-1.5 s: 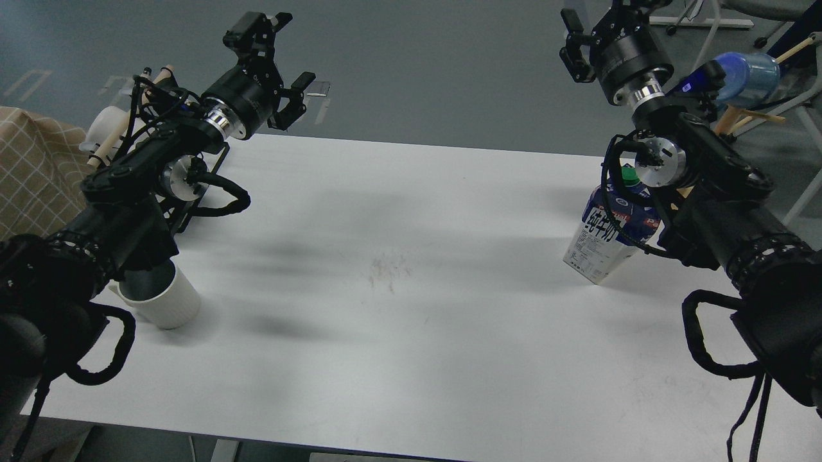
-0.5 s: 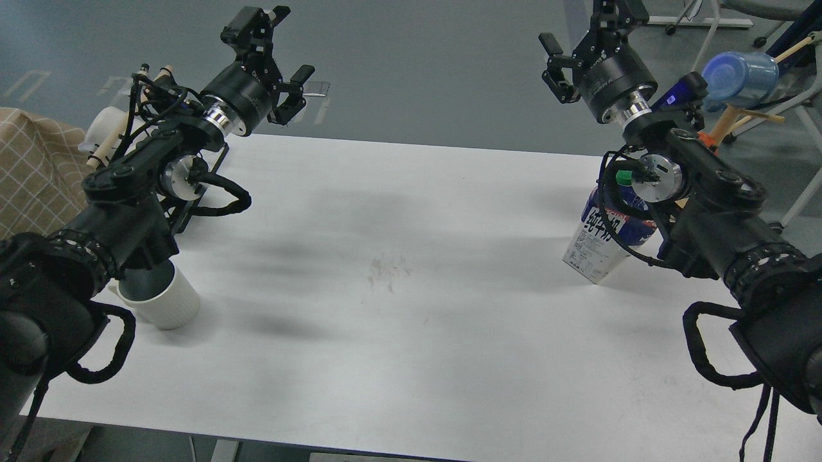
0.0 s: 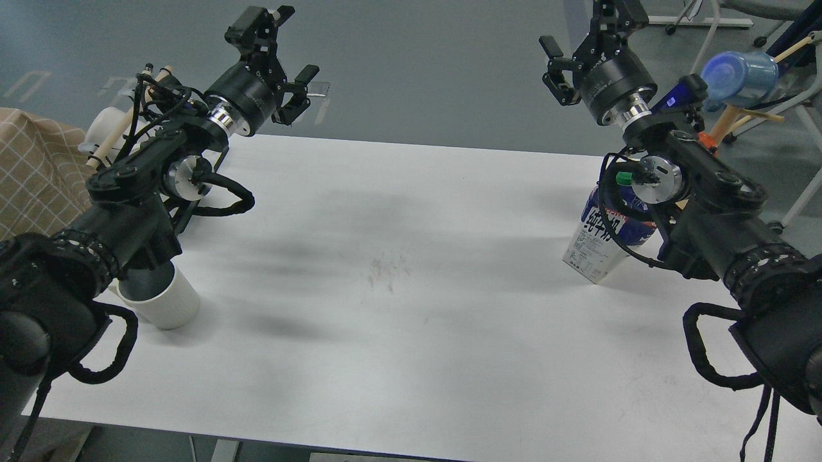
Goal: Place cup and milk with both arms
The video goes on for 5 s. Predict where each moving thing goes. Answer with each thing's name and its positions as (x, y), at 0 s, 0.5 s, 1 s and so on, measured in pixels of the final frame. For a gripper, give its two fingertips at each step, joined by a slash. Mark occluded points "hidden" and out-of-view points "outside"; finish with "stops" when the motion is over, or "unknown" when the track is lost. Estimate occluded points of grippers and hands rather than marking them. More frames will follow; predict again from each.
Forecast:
white mug with dark interior: (158, 291) (158, 291) (158, 291) (158, 291) (158, 291) (158, 291) (163, 287) (175, 276) (253, 237) (368, 237) (375, 257)
robot's left gripper: outside/(303, 49) outside/(307, 49) outside/(312, 34) (226, 109)/(191, 115) (137, 251)/(92, 232) (155, 256)/(113, 241) (138, 267)/(121, 260) (139, 255)/(139, 255) (219, 200)/(219, 200) (352, 196)/(352, 196) (360, 219)/(360, 219)
robot's right gripper: outside/(536, 29) outside/(537, 26) outside/(536, 24) outside/(533, 21) outside/(528, 25) outside/(528, 26) outside/(528, 26) outside/(529, 27) outside/(529, 4) outside outside

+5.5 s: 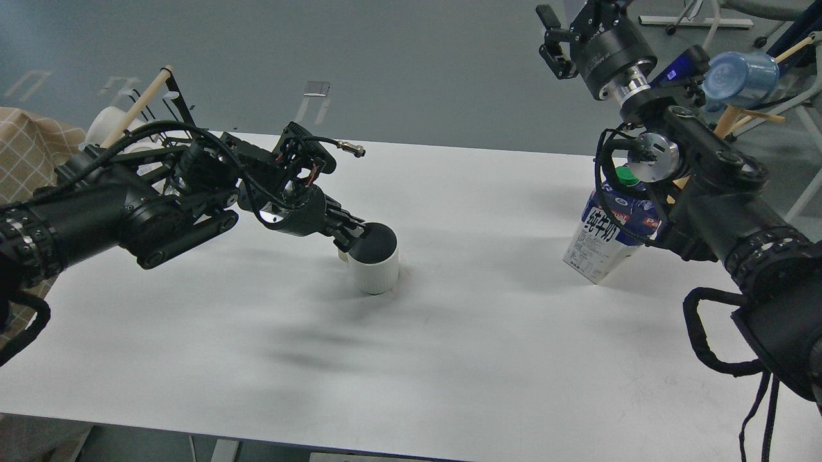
blue and white milk carton: (611, 226) (611, 226) (611, 226) (611, 226) (611, 226) (611, 226) (604, 226) (540, 205) (480, 218) (467, 229) (473, 237)
robot's left gripper: (368, 233)/(344, 207) (395, 138)/(360, 108) outside outside outside outside outside outside outside outside outside
robot's right gripper: outside outside outside (730, 146)/(785, 117) (650, 232)/(691, 210) (619, 218)/(644, 204) (614, 206)/(614, 206) (550, 182)/(550, 182) (486, 204)/(486, 204) (474, 214)/(477, 210) (469, 232)/(492, 205)

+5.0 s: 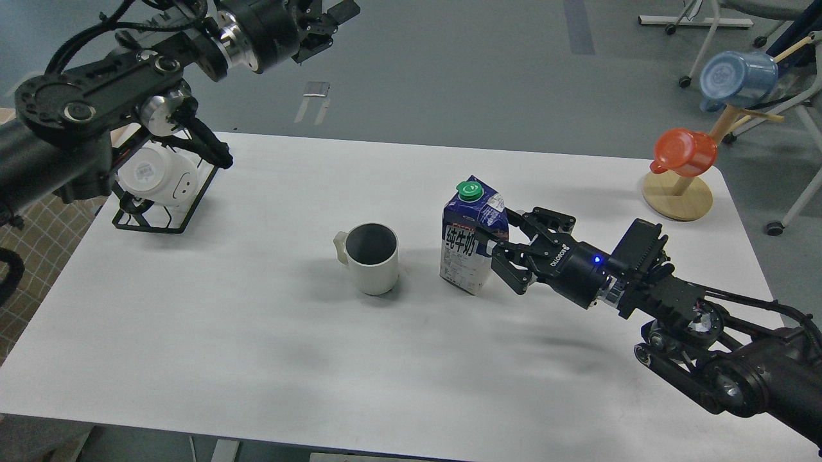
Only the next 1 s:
robot's right gripper: (468, 232)/(493, 205) (504, 243)/(531, 210) (641, 84)/(674, 73)

